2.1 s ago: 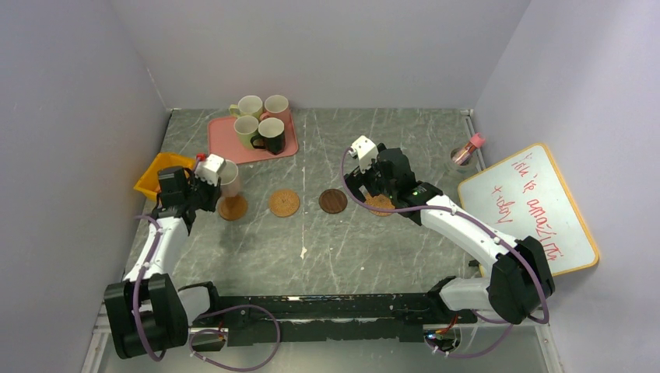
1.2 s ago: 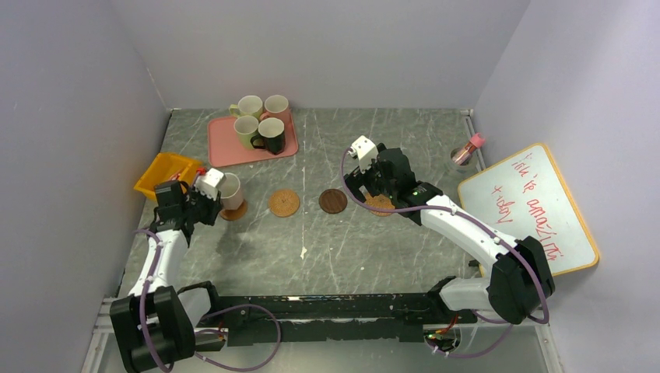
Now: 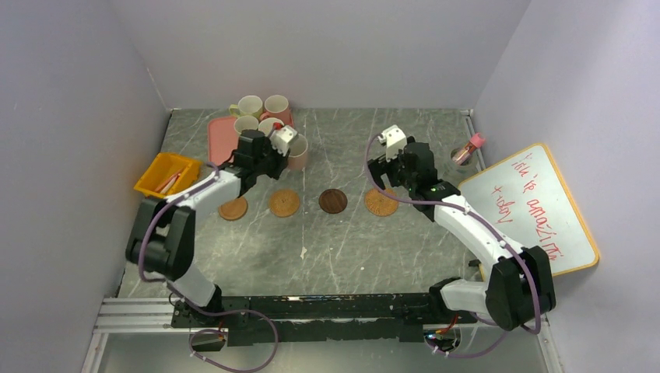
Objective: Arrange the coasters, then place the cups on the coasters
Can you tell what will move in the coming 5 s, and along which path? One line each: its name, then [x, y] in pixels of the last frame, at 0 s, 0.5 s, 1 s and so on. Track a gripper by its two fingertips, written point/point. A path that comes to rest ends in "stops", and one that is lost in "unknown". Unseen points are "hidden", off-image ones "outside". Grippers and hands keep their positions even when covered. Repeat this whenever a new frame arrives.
pale pink mug: [296, 154] [313, 154] stops
robot's left gripper: [284, 161]/[287, 164] [304, 163]/[307, 165] [306, 163]/[321, 172] [309, 167]/[325, 176] [318, 170]/[334, 180] [288, 149]/[311, 163] [205, 167]/[233, 173] [196, 172]/[222, 177] stops
robot's right gripper: [373, 174]/[399, 158] [379, 171]/[405, 157] [378, 172]/[405, 157] [378, 172]/[404, 158] [378, 172]/[404, 158] [368, 176]/[393, 160] [332, 162]/[356, 145] [313, 167]/[337, 152] [309, 166]/[329, 154] [311, 169]/[326, 159] [316, 166]/[319, 164]

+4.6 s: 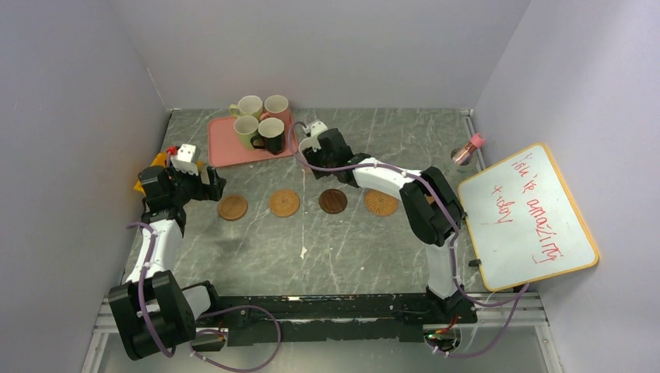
pale pink mug: [311, 156] [308, 156] [339, 137] [385, 140] [426, 161] [446, 182] [437, 189] stops
robot's right gripper: [312, 169]/[325, 161] [316, 166]/[319, 164] [335, 157]/[338, 155] [388, 153]/[392, 151] [430, 174]/[434, 173] [450, 195]/[454, 194] [442, 202]/[446, 200] stops

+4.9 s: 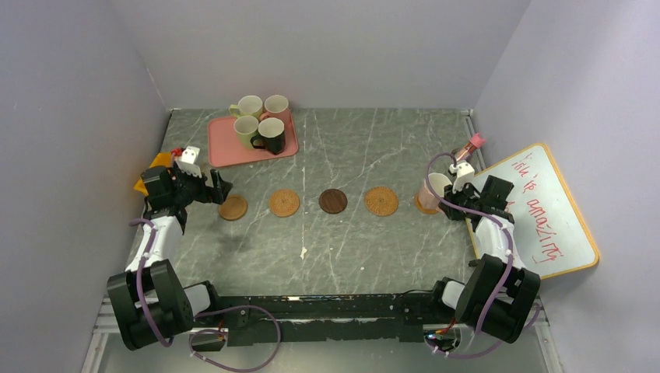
robot's left gripper: [207, 178]/[231, 184] [207, 178]/[231, 184] [207, 178]/[231, 184] [208, 178]/[232, 185] [207, 178]/[231, 185] [213, 167]/[238, 175] [225, 132]/[251, 142] [233, 104]/[259, 114] [247, 109]/[271, 118] [234, 121]/[259, 127] [236, 106]/[261, 112]
robot's right gripper: [441, 204]/[444, 202] [441, 204]/[445, 202] [438, 204]/[448, 200] [433, 209]/[456, 197] [444, 184]/[472, 168] [382, 167]/[403, 146] [336, 186]/[352, 161] [338, 188]/[357, 164] stops

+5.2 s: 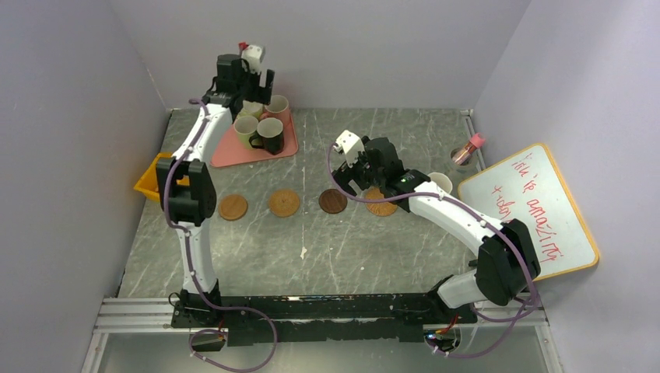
salmon pink mug: [275, 111] hidden hidden hidden hidden [283, 113] [298, 123] [314, 134] [319, 138] stops
black mug: [269, 136] [269, 136] [270, 137] [271, 137] [272, 138] [273, 139] [267, 143] [261, 146] stops
robot's left gripper: [246, 85]/[271, 93] [276, 107]/[298, 117] [279, 108]/[297, 117] [284, 110]/[293, 115] [292, 111]/[292, 112] [294, 113]/[295, 113] [310, 116]/[311, 117] [328, 131]/[328, 131] [332, 136]/[334, 137] [329, 120]/[343, 133] [294, 108]/[316, 123]
robot's right gripper: [342, 183]/[362, 160] [348, 179]/[369, 158] [348, 179]/[369, 157] [349, 179]/[370, 157] [349, 178]/[370, 156] [352, 173]/[374, 152] [354, 171]/[378, 150] stops

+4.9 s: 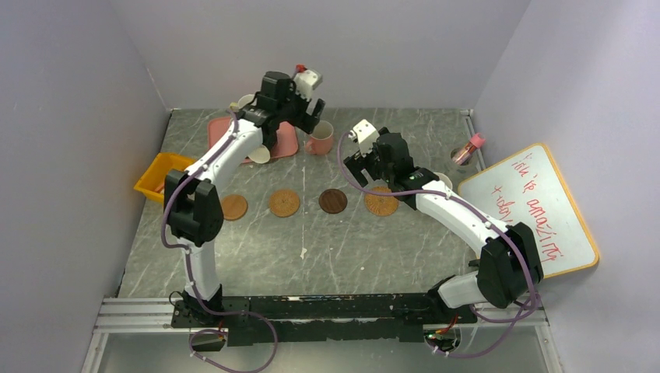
robot's left gripper: [297, 106]/[319, 121] [297, 142]/[316, 155] [309, 148]/[327, 162] [324, 155]/[340, 171] [301, 137]/[321, 154] [192, 155]/[221, 159] [183, 172]/[211, 173] [187, 174]/[214, 175] stops
robot's right gripper: [357, 169]/[381, 149] [357, 169]/[381, 149] [357, 169]/[380, 149] [357, 169]/[380, 149] [358, 165]/[383, 148] [325, 146]/[350, 133] [310, 149]/[334, 137] [321, 149]/[344, 141] [326, 149]/[337, 145] [329, 147]/[331, 146] [332, 150]/[335, 149]

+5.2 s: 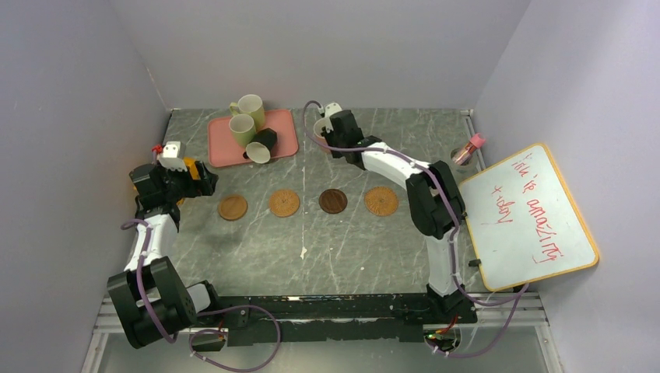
salmon pink mug: [325, 135] [336, 135] [358, 146] [378, 158] [386, 171] [386, 178] [387, 181] [387, 186] stops
robot's right gripper: [333, 147]/[336, 145] [342, 148]/[345, 146] [363, 159]/[366, 158] [382, 170]/[385, 168] [394, 185]/[396, 183] [393, 190]/[396, 188] [394, 190]/[396, 188] [394, 195]/[396, 193] stops

